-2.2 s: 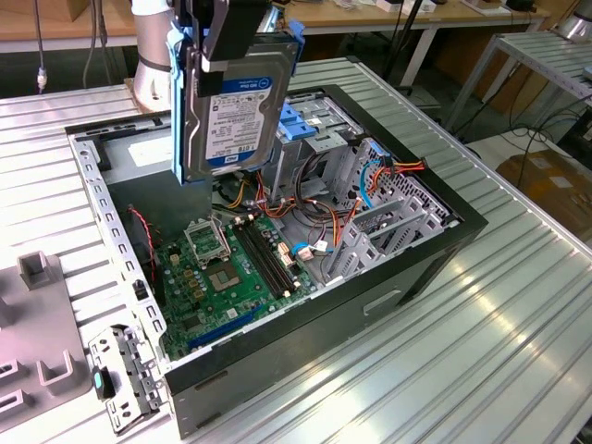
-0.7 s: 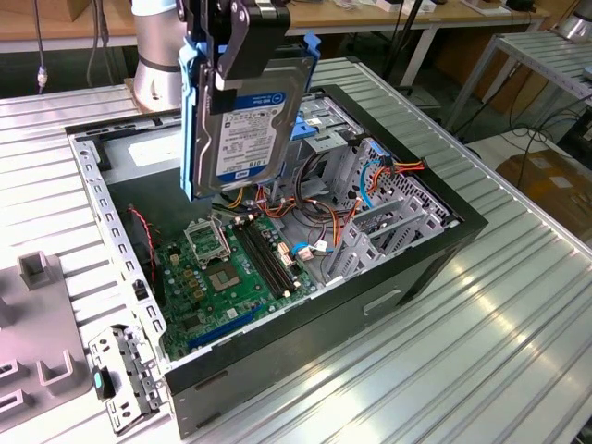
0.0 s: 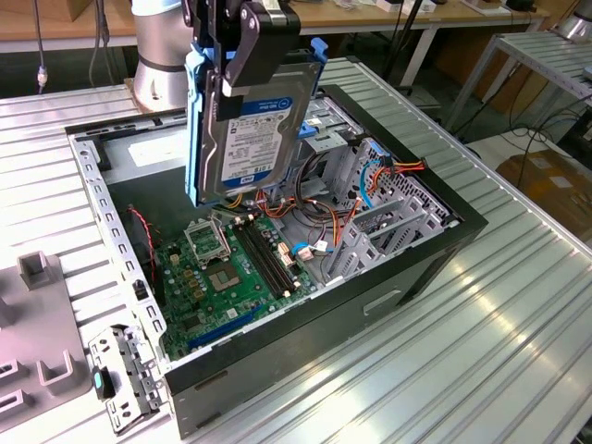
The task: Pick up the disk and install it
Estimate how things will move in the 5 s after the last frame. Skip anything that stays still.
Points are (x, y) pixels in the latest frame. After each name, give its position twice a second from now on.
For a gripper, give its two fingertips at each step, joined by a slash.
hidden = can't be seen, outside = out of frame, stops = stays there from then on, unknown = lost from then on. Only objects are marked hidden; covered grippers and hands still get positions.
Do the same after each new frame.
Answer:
hard drive in blue caddy: (253, 127) (257, 127) (259, 128) (260, 128) (260, 127) (262, 127) (263, 127) (268, 129) (276, 133) (290, 135) (304, 137)
gripper: (213, 95)/(226, 115) (220, 95)/(234, 116) (220, 95)/(234, 115) (221, 95)/(234, 115) (222, 95)/(235, 115) (223, 95)/(237, 115) (223, 95)/(237, 115) (227, 100)/(241, 121) (236, 101)/(251, 121) (246, 100)/(260, 120) (253, 109)/(268, 130)

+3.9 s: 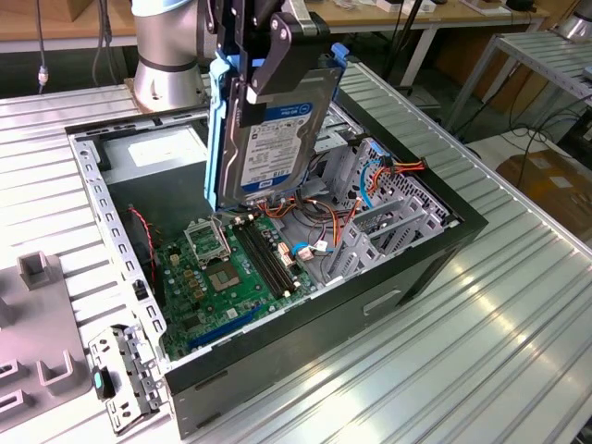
hard drive in blue caddy: (273, 132) (287, 134) (301, 136) (315, 138) (329, 140) (345, 145) (362, 149) (379, 154) (399, 155) (411, 155) (418, 158)
gripper: (234, 101)/(248, 122) (246, 100)/(260, 120) (251, 106)/(265, 126) (268, 115)/(284, 137) (297, 114)/(314, 134) (321, 111)/(338, 131) (340, 126)/(357, 146) (357, 133)/(374, 153) (376, 132)/(394, 150) (393, 131)/(410, 149) (401, 135)/(418, 152)

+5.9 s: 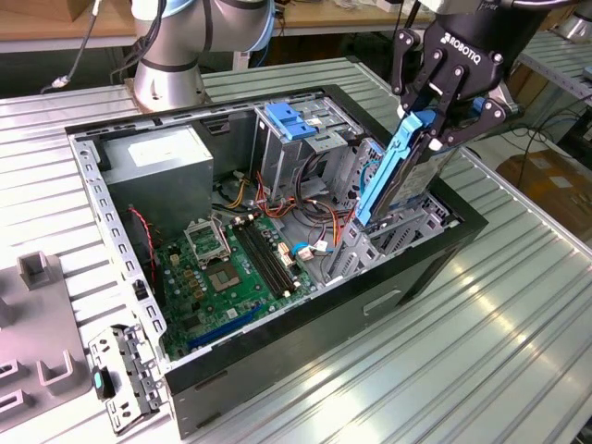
hard drive in blue caddy: (419, 164) (417, 166) (416, 169) (414, 171) (413, 173) (413, 174) (393, 208) (374, 241) stops
gripper: (401, 143)/(417, 160) (399, 147)/(416, 164) (398, 150)/(414, 167) (396, 153)/(412, 170) (395, 155)/(410, 172) (395, 155)/(410, 172) (395, 156)/(410, 172) (390, 159)/(409, 180) (386, 167)/(405, 188) (387, 181)/(395, 189) (387, 195)/(387, 195)

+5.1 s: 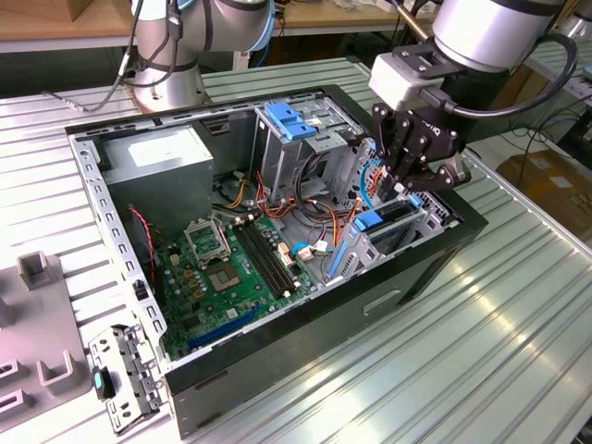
gripper: (386, 196)/(386, 197) (384, 201)/(384, 201) (384, 201)/(384, 201) (384, 201)/(384, 201) (384, 201)/(384, 201) (392, 198)/(392, 198) (397, 196)/(397, 196) (398, 195)/(398, 195) (400, 191)/(401, 192) (407, 188)/(407, 188) (413, 184)/(413, 185)

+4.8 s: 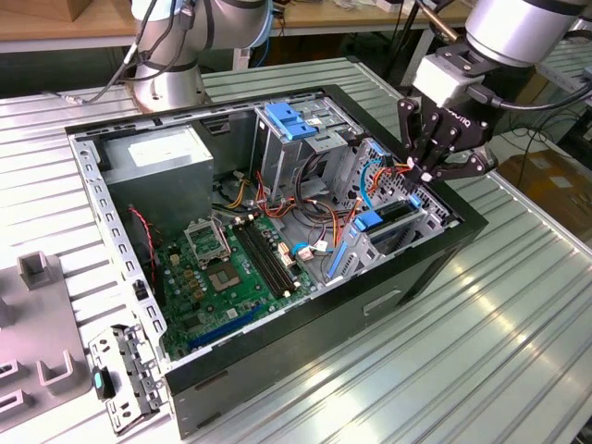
gripper: (411, 186)/(411, 186) (418, 181)/(418, 182) (422, 178)/(422, 179) (424, 176)/(424, 177) (426, 173)/(426, 173) (428, 171)/(428, 171) (433, 167)/(434, 167) (436, 164)/(437, 165) stops

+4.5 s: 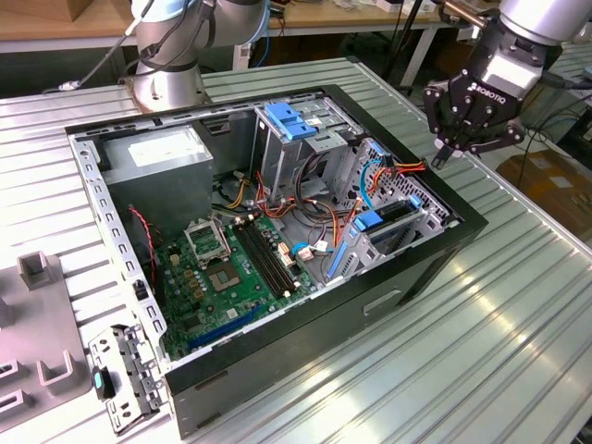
gripper: (436, 164)/(437, 164) (437, 162)/(437, 162) (434, 158)/(435, 158) (424, 160)/(433, 164) (421, 161)/(435, 166) (420, 163)/(434, 167) (418, 166)/(432, 169) (426, 160)/(431, 161) stops

